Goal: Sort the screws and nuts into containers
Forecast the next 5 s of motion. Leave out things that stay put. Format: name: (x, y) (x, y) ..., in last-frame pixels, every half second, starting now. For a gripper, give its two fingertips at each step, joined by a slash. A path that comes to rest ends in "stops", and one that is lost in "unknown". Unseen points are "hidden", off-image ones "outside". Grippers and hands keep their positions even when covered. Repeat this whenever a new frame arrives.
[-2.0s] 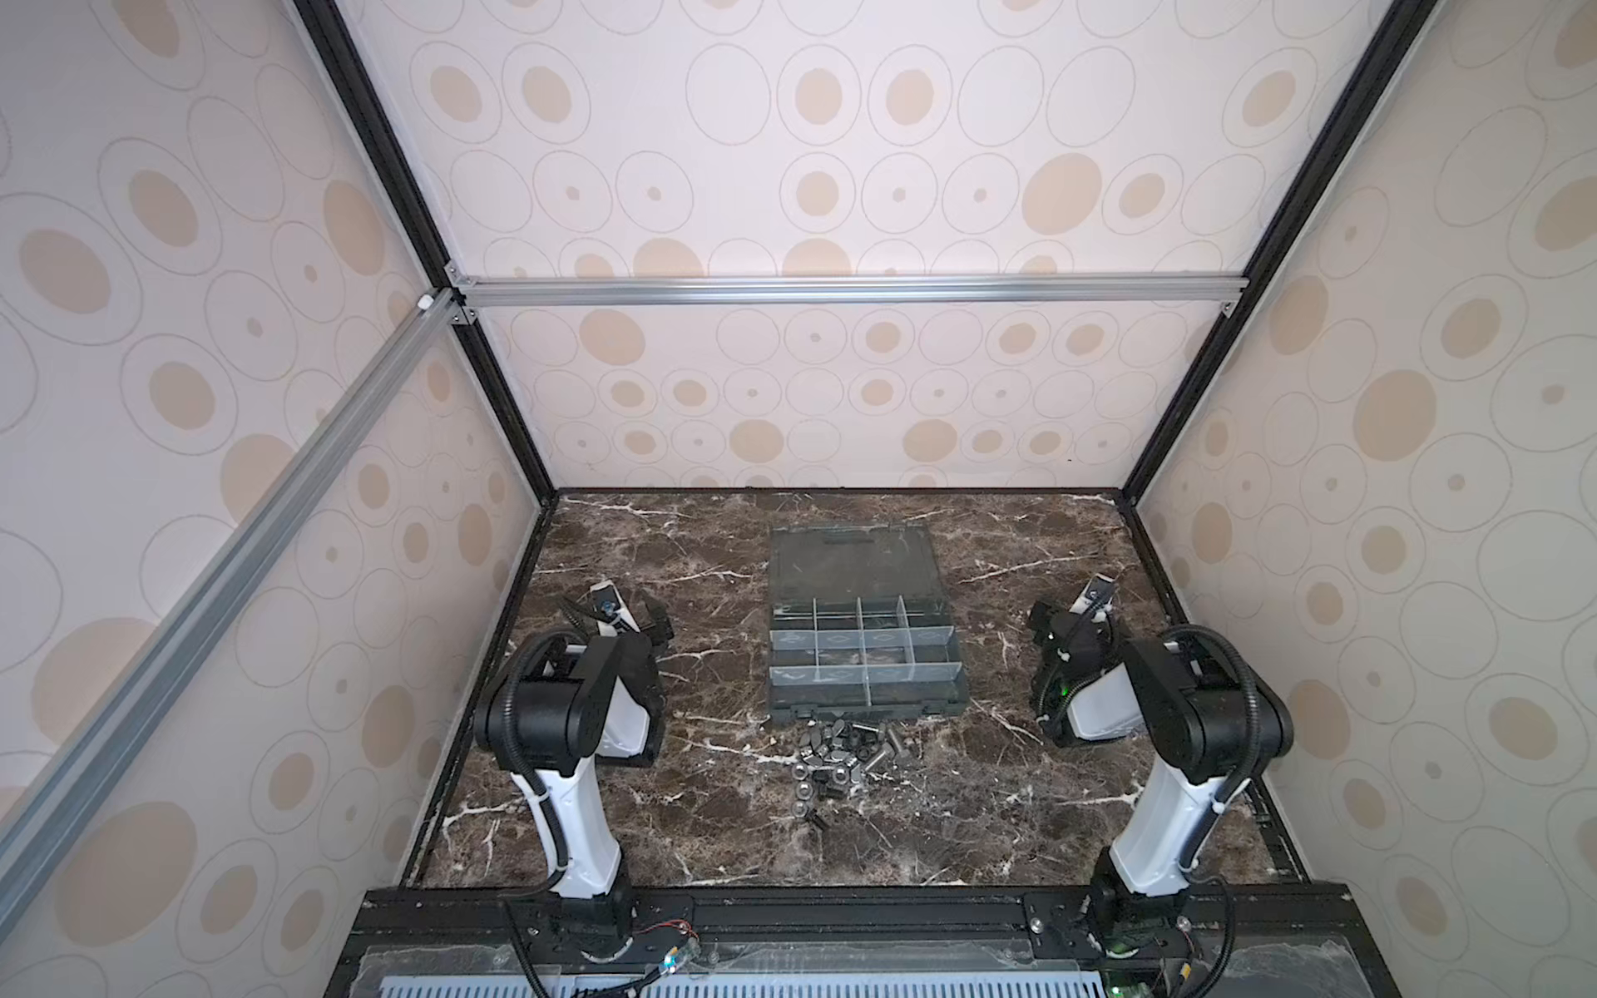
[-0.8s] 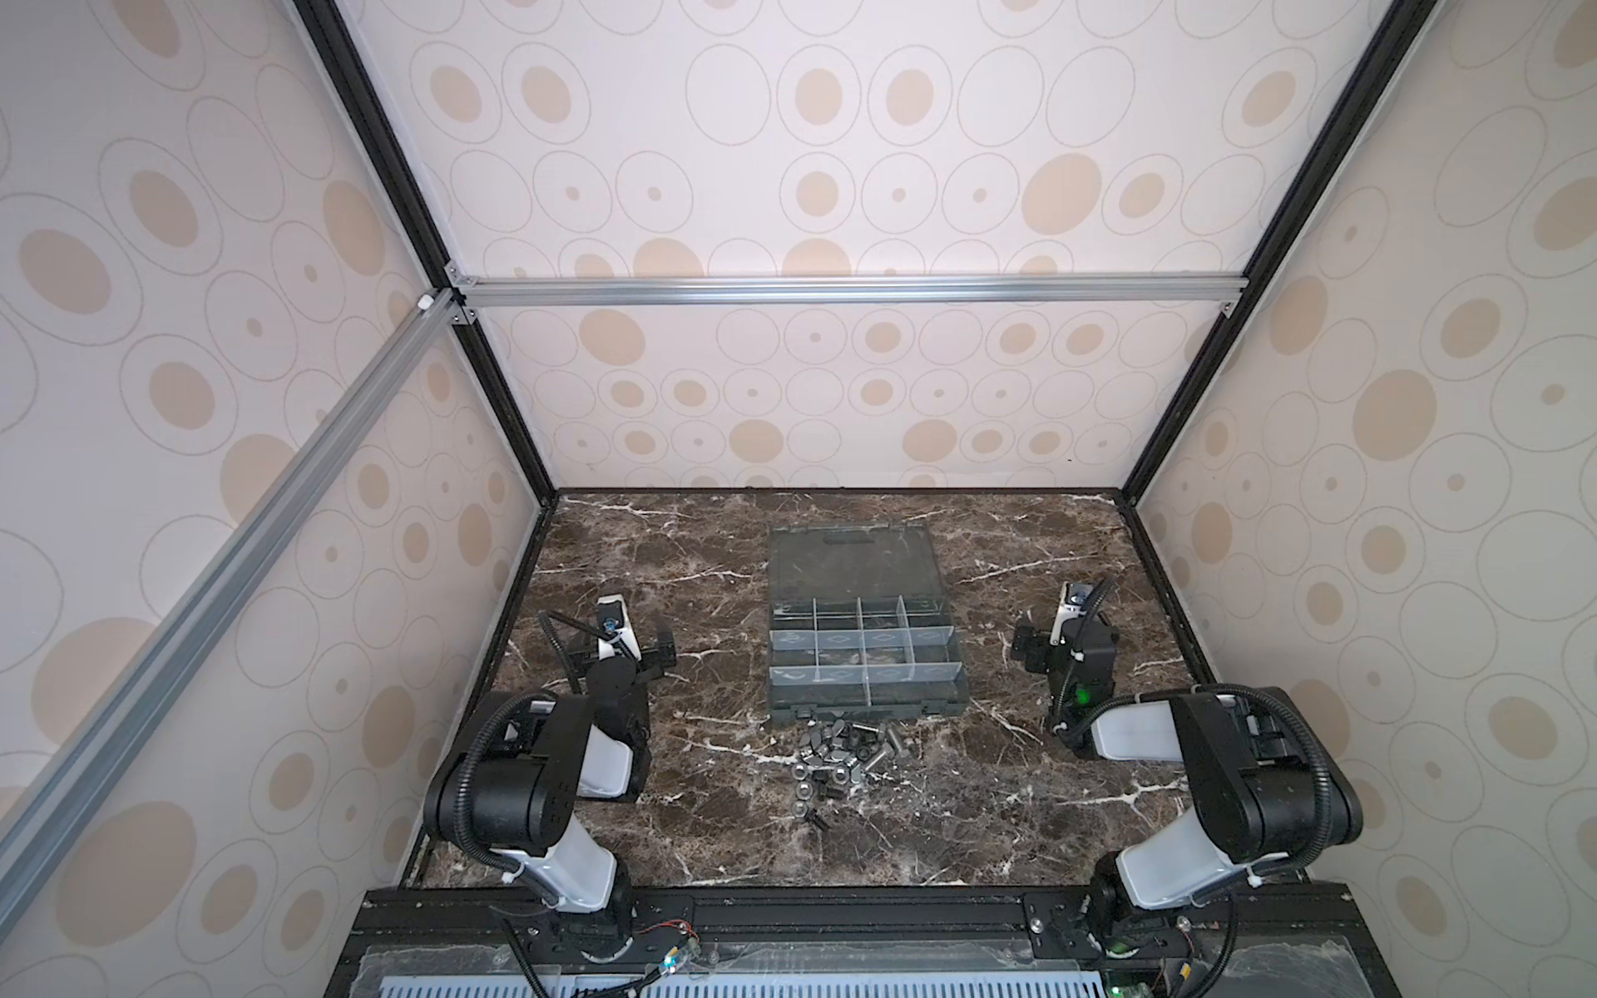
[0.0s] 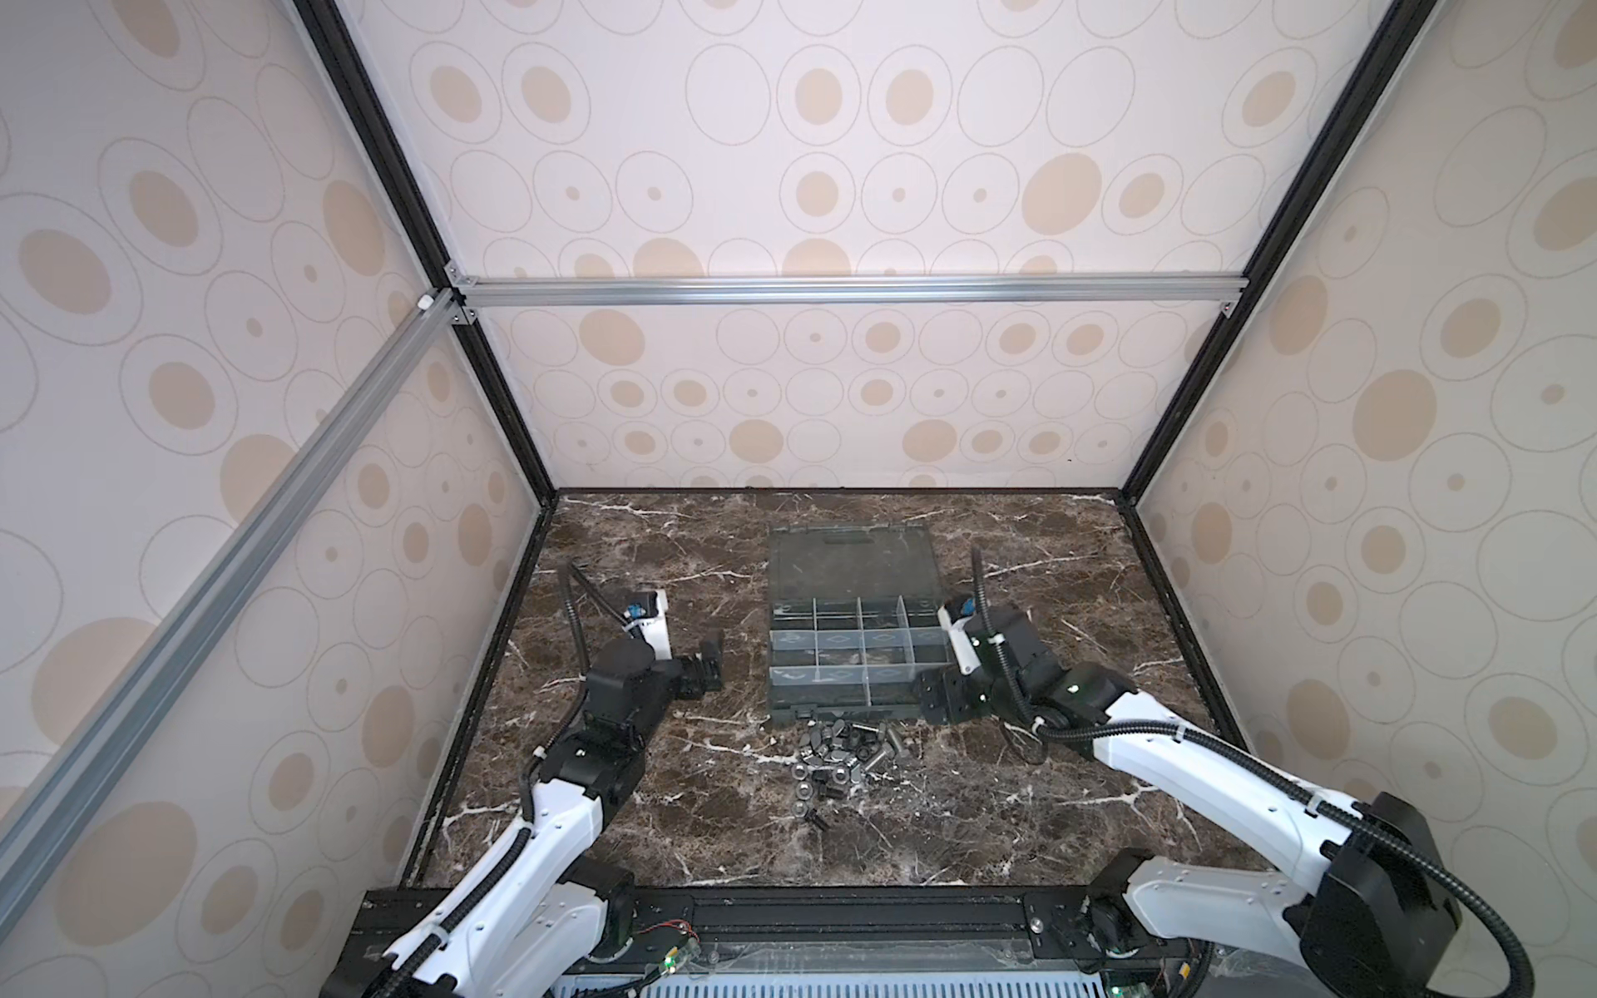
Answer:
silver screw: (891, 741) (891, 741) (891, 741) (891, 741) (891, 741) (908, 746) (906, 711) (893, 691) stops
left gripper: (706, 656)/(719, 676) (721, 706)/(734, 729) (736, 709)/(746, 734) (741, 711)/(751, 736) (741, 711)/(751, 736) (741, 711)/(751, 736) (741, 711)/(751, 736) (741, 709)/(751, 734) (761, 709)/(771, 734) (794, 724)/(798, 746) (818, 734)/(821, 756)
right gripper: (923, 704)/(926, 684) (908, 756)/(908, 736) (898, 756)/(895, 737) (891, 751)/(888, 734) (891, 746)/(891, 736) (908, 751)/(908, 741) (906, 716)/(906, 706) (893, 696)/(893, 686) (891, 699)/(891, 681) (898, 699)/(898, 681) (916, 716)/(916, 699)

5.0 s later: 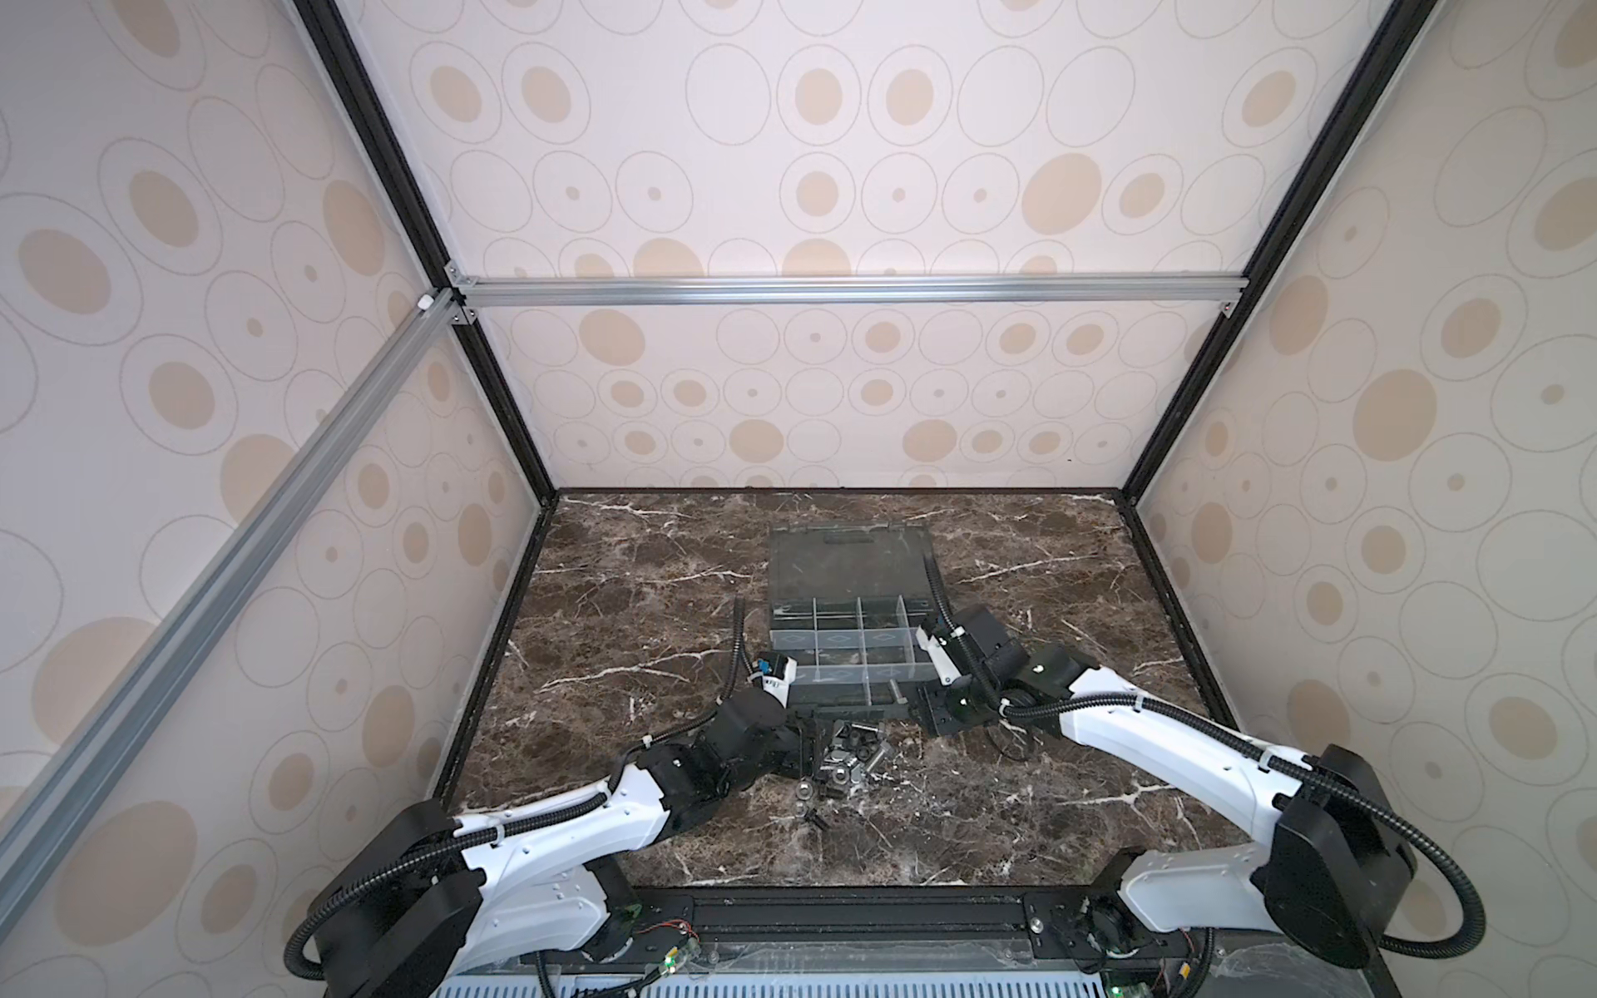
silver hex bolt: (876, 758) (876, 758) (876, 758) (873, 761) (871, 766) (873, 768) (873, 768) (873, 766) (878, 764) (892, 742) (901, 699)
right gripper: (916, 716)/(916, 699) (908, 746)/(908, 729) (887, 758)/(885, 741) (871, 761)/(868, 744) (868, 761)/(866, 744) (881, 768)/(878, 751) (881, 768)/(878, 751) (876, 768)/(876, 758) (880, 766)/(878, 756) (895, 747)/(892, 737) (901, 704)/(901, 694)

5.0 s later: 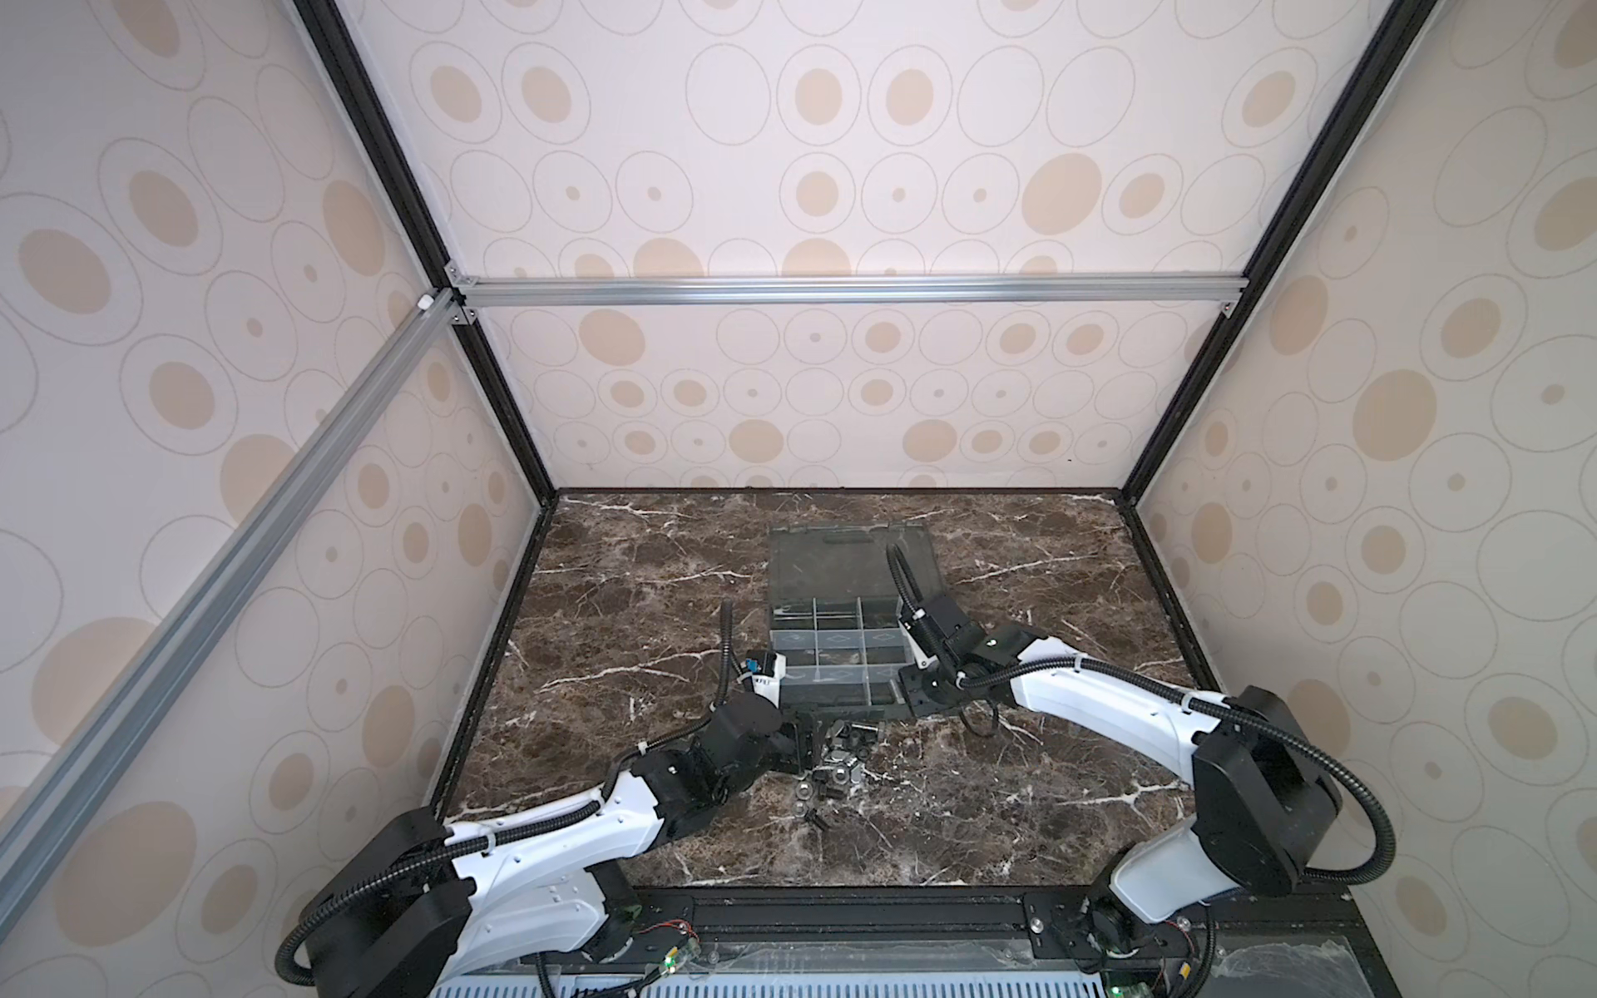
left gripper: (816, 734)/(818, 756) (818, 731)/(821, 753) (821, 731)/(823, 753) (839, 721)/(842, 744) (855, 727)/(856, 750) (856, 730)/(856, 753) (837, 730)/(837, 752) (821, 737)/(822, 759) stops
right gripper: (901, 704)/(901, 694) (906, 696)/(906, 686) (911, 699)/(911, 681) (932, 717)/(932, 700) (943, 737)/(943, 720) (937, 744)/(937, 726) (919, 747)/(919, 730) (889, 741)/(887, 723) (873, 738)/(870, 722) stops

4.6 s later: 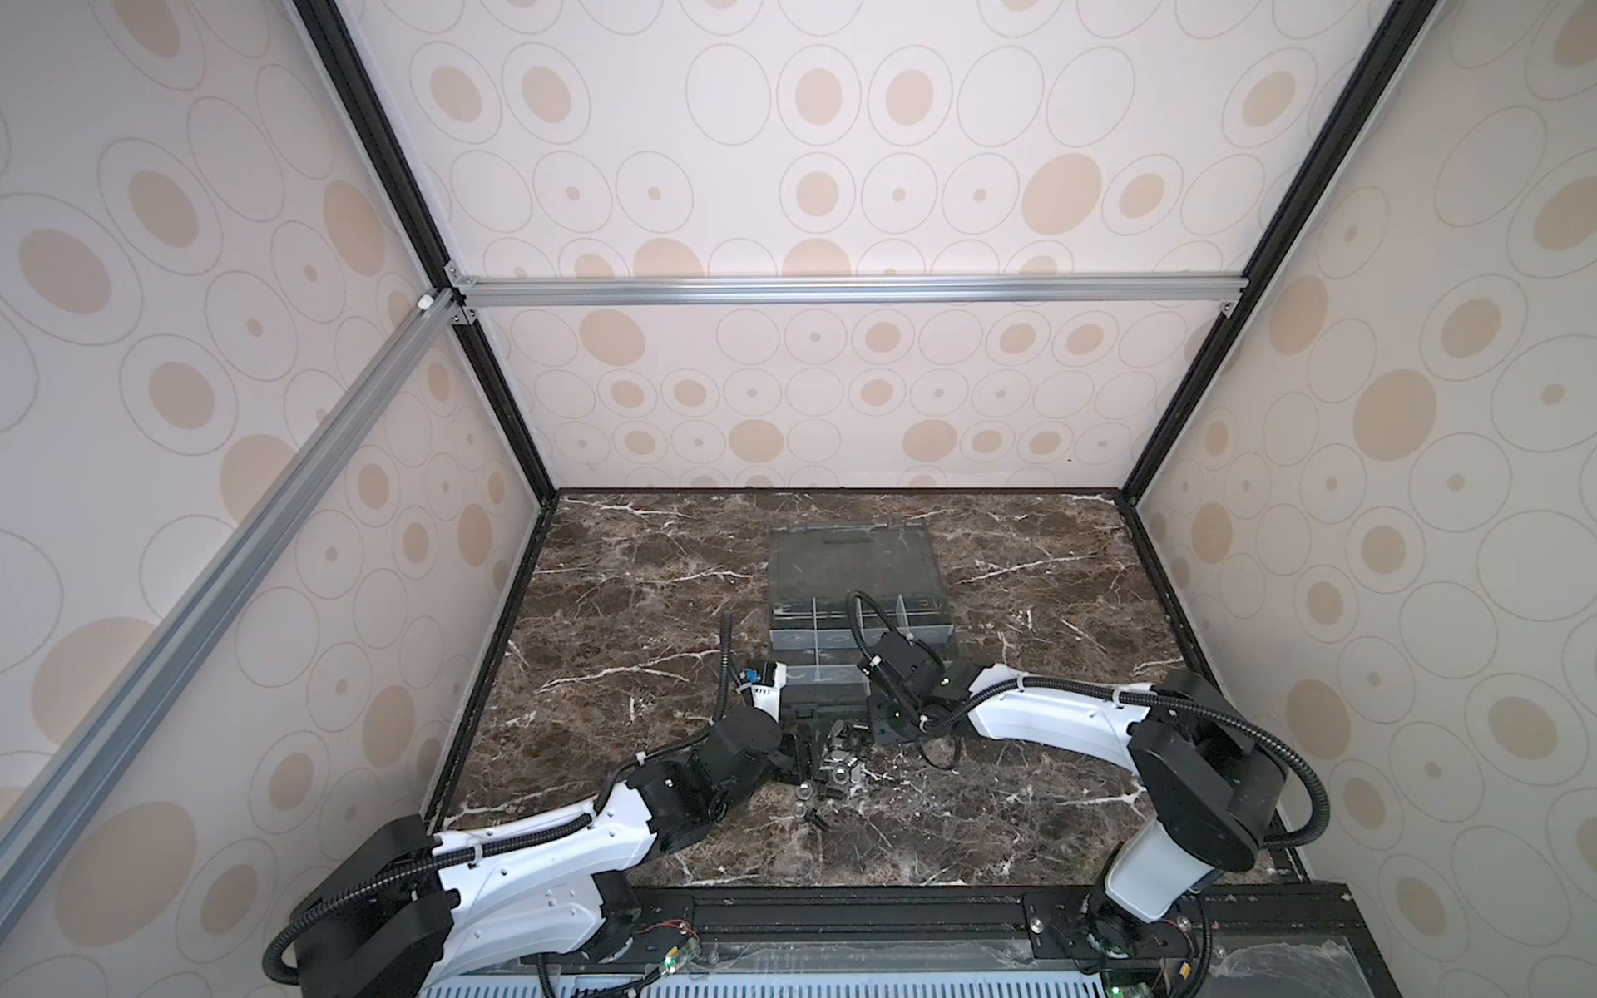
small metal fastener: (866, 734) (868, 734) (870, 734) (879, 734) (904, 727) (928, 699) stops
right gripper: (871, 736)/(868, 726) (873, 737)/(870, 727) (875, 738)/(872, 728) (883, 739)/(881, 729) (906, 732)/(904, 722) (928, 704)/(928, 695) (932, 694)/(932, 684) (939, 697)/(939, 682) (948, 704)/(948, 687) (956, 714)/(956, 696) (956, 718)/(956, 700)

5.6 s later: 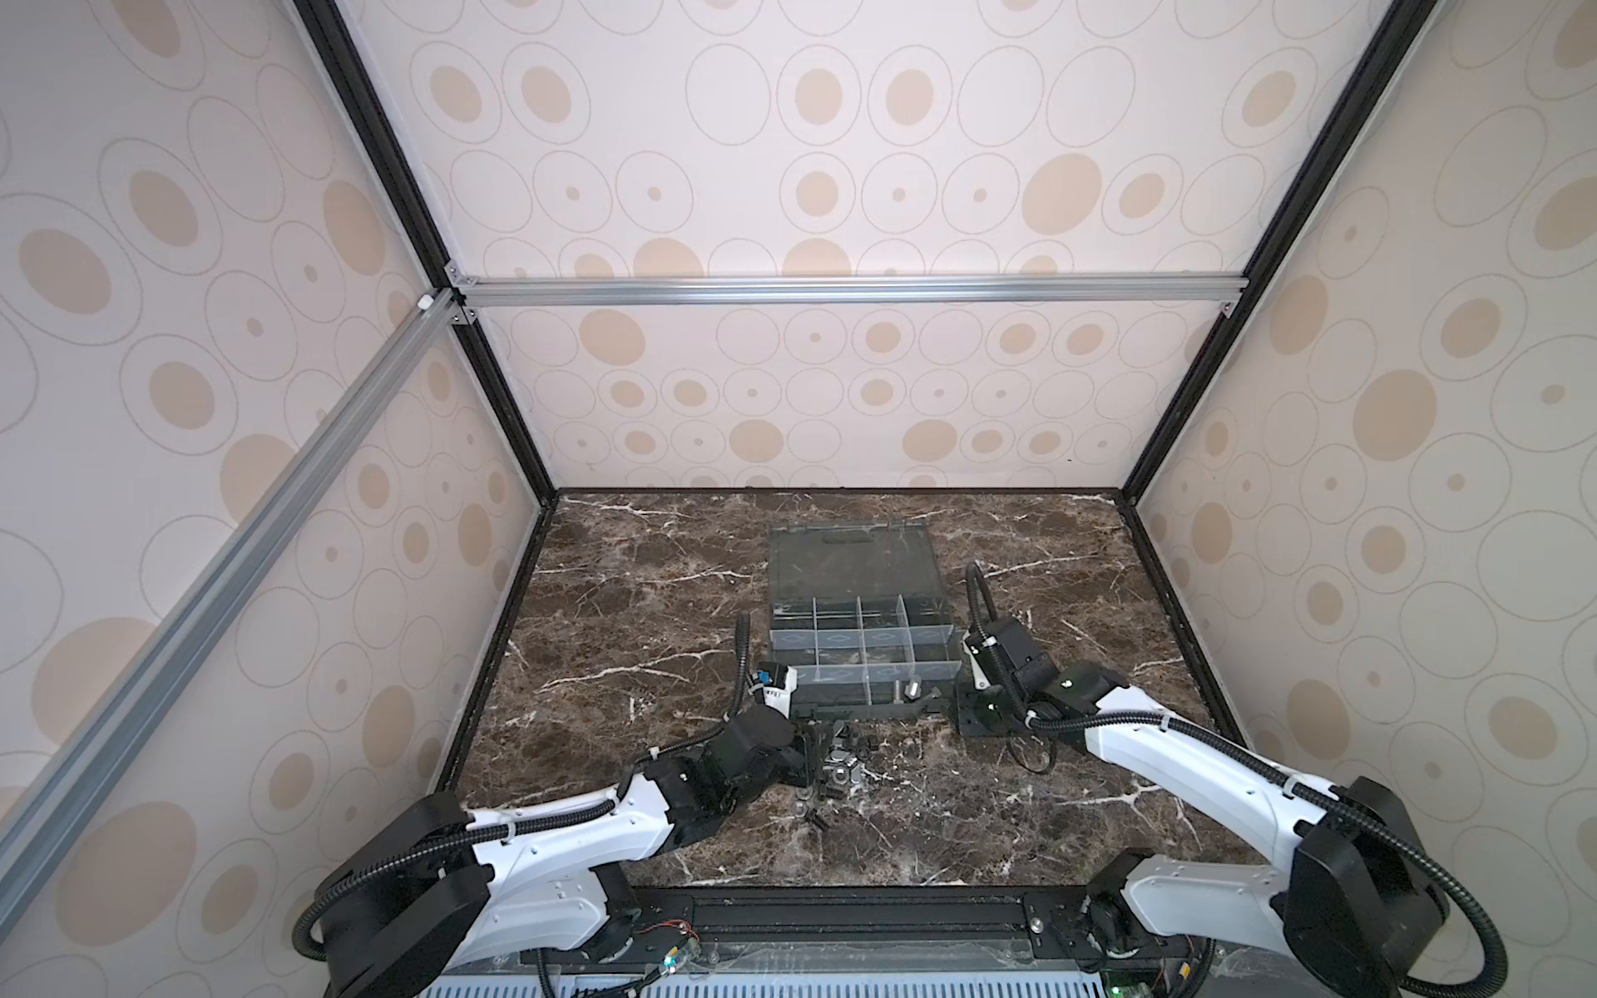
left gripper: (823, 739)/(826, 761) (845, 740)/(842, 762) (869, 737)/(863, 758) (879, 737)/(873, 753) (881, 739)/(876, 748) (870, 727)/(866, 737) (858, 714)/(855, 724) (845, 706)/(843, 718) (834, 706)/(833, 722) (823, 706)/(822, 727) (794, 721)/(795, 743)
right gripper: (956, 721)/(956, 704) (956, 723)/(956, 705) (959, 728)/(959, 711) (961, 732)/(961, 715) (961, 734)/(961, 716) (963, 735)/(963, 717) (965, 736)/(965, 718) (962, 737)/(962, 719) (951, 740)/(950, 722) (940, 742)/(938, 725) (900, 762)/(896, 745)

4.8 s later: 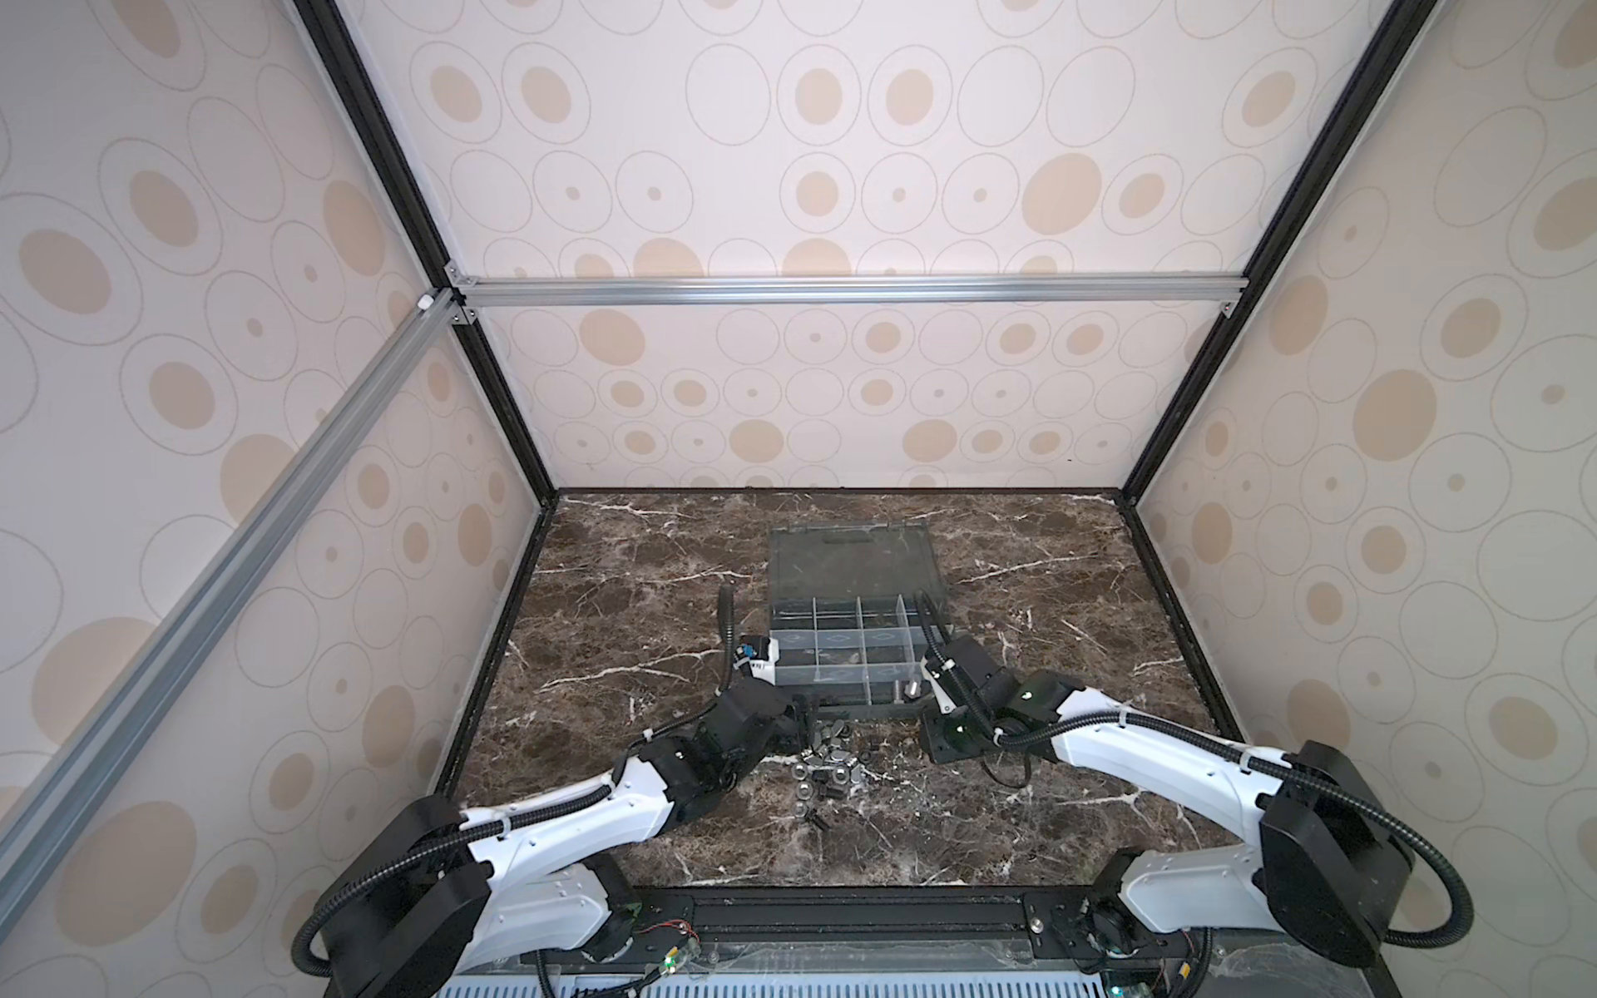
black bolt: (816, 821) (816, 821) (816, 821) (816, 821) (816, 821) (816, 821) (815, 800) (818, 743) (825, 702) stops
left gripper: (808, 714)/(808, 736) (774, 731)/(776, 753) (761, 736)/(766, 758) (761, 737)/(766, 759) (761, 739)/(766, 761) (762, 739)/(767, 761) (764, 739)/(769, 761) (764, 739)/(769, 761) (766, 738)/(771, 760) stops
right gripper: (923, 751)/(921, 734) (866, 778)/(858, 761) (826, 801)/(816, 786) (822, 815)/(811, 801) (820, 822)/(808, 810) (818, 823)/(809, 814) (818, 802)/(811, 795) (823, 745)/(816, 738) (830, 705)/(821, 696) (840, 710)/(830, 696) (858, 719)/(848, 704)

